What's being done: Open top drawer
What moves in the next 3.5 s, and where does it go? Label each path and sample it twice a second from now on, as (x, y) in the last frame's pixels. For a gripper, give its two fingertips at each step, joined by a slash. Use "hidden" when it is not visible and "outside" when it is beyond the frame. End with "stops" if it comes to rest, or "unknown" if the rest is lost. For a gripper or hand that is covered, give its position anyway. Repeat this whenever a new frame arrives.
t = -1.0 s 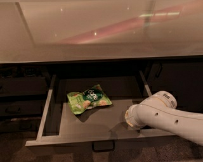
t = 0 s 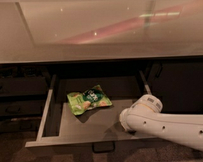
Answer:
gray drawer with black handle: (100, 114) (100, 114) (100, 115) (101, 122) stops
green chip bag: (88, 100) (88, 100) (88, 101) (88, 108) stops
robot gripper: (122, 118)/(124, 123) (122, 118)/(124, 123) (118, 115)/(125, 129) (116, 106)/(127, 136) (116, 104)/(128, 137) (117, 105)/(129, 140) (118, 100)/(132, 139) (119, 95)/(133, 137)

